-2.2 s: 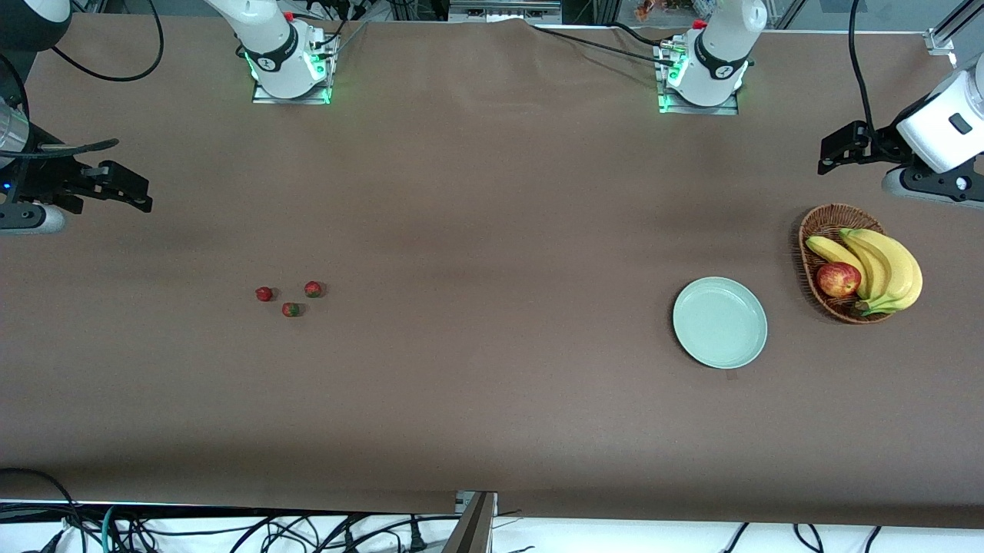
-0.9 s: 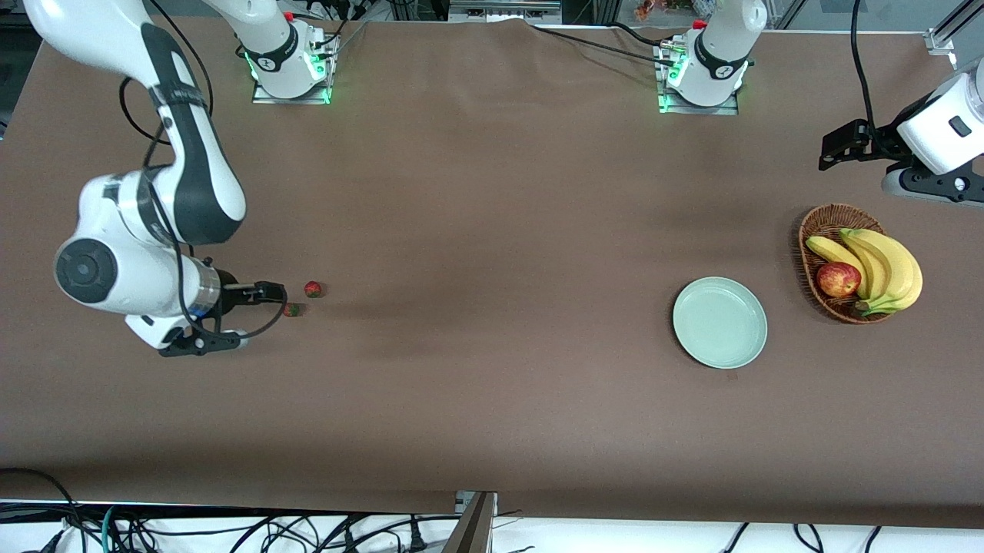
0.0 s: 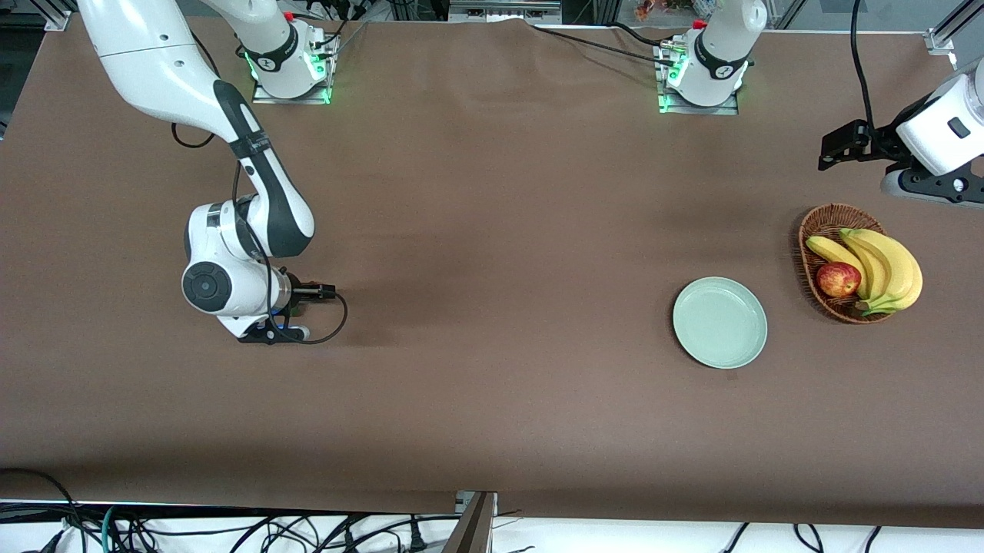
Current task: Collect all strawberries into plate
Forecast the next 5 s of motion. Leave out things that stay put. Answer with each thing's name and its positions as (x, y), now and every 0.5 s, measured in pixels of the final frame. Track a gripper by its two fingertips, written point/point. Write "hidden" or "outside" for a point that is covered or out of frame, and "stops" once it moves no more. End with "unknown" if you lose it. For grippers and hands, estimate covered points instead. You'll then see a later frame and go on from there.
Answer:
robot's left gripper: (822, 164)/(883, 174) (821, 164)/(883, 174) (819, 163)/(880, 173) (817, 162)/(878, 172) (814, 161)/(876, 172) (814, 161)/(875, 171) (793, 155)/(853, 168) (765, 178)/(819, 192) (639, 245)/(686, 257) (537, 269)/(579, 271) (512, 273)/(551, 273)
robot's right gripper: (286, 294)/(326, 294) (289, 287)/(327, 287) (300, 289)/(321, 289) (322, 293)/(336, 294) (437, 282)/(450, 286) (505, 277)/(517, 282) (514, 279)/(537, 285) (424, 309)/(466, 314) (293, 326)/(336, 323) (260, 312)/(302, 307) (267, 311)/(307, 307)

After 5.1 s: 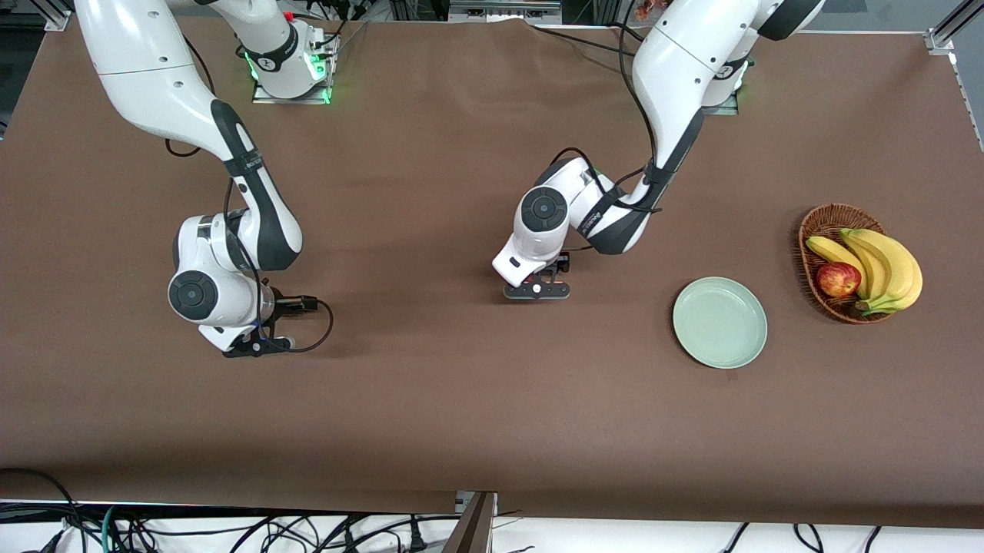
red strawberry: hidden hidden hidden hidden hidden (532, 289) (547, 294) (552, 291) hidden hidden hidden
robot's left gripper: (511, 271)/(549, 271) (518, 280)/(534, 280) (536, 278)/(550, 278) (636, 286)/(652, 289) (729, 303)/(745, 310) (729, 322)/(743, 333) (717, 308)/(753, 335) (648, 284)/(690, 304) (542, 273)/(584, 280) (535, 283)/(575, 289) (541, 288)/(565, 292)
robot's right gripper: (268, 312)/(308, 308) (277, 311)/(304, 309) (283, 311)/(298, 309) (364, 307)/(379, 308) (475, 296)/(489, 299) (525, 287)/(538, 289) (510, 293)/(546, 298) (403, 319)/(447, 323) (274, 323)/(318, 320) (232, 310)/(274, 307) (240, 300)/(280, 297)

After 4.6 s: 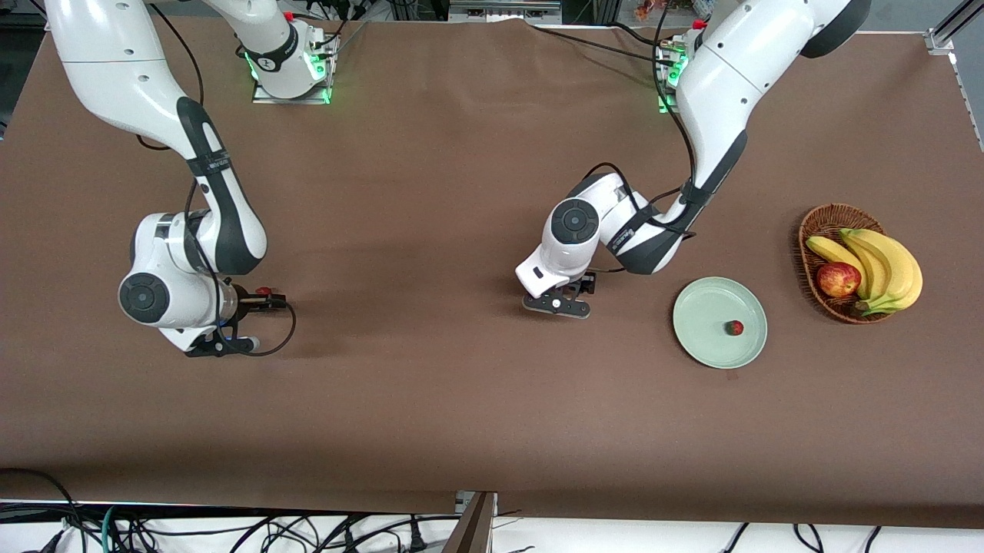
red strawberry: (264, 293) hidden hidden hidden hidden hidden hidden hidden (550, 310) (550, 310) hidden
robot's left gripper: (535, 284)/(574, 291) (545, 289)/(562, 292) (586, 301)/(601, 304) (671, 309)/(685, 317) (699, 319)/(711, 329) (691, 314)/(721, 339) (695, 305)/(730, 334) (675, 284)/(713, 310) (588, 276)/(630, 289) (551, 303)/(592, 307) (534, 307)/(570, 309)
robot's right gripper: (237, 308)/(278, 304) (241, 299)/(281, 296) (257, 300)/(275, 298) (259, 301)/(272, 300) (347, 310)/(359, 311) (477, 303)/(489, 307) (527, 297)/(540, 301) (474, 313)/(514, 320) (319, 332)/(365, 332) (150, 286)/(205, 280) (95, 232)/(156, 227)

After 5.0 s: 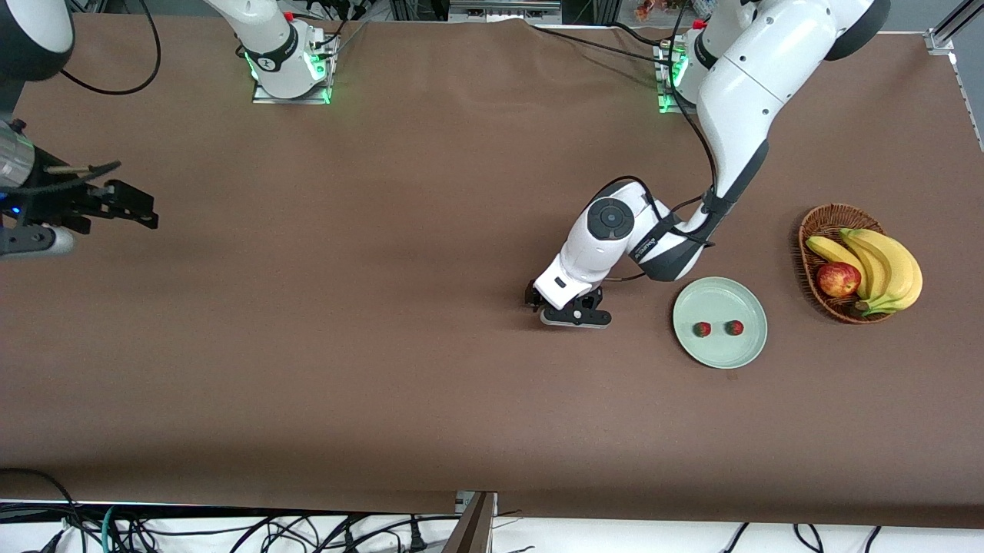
robot's left gripper: (535, 307)/(571, 310) (538, 309)/(565, 312) (544, 311)/(558, 312) (576, 316)/(591, 318) (685, 298)/(700, 304) (736, 316)/(749, 325) (703, 302)/(716, 309) (700, 294)/(715, 302) (695, 290)/(731, 307) (712, 241)/(761, 259) (767, 177)/(832, 193)
robot's right gripper: (91, 228)/(153, 224) (53, 197)/(118, 195) (61, 199)/(125, 197) stops

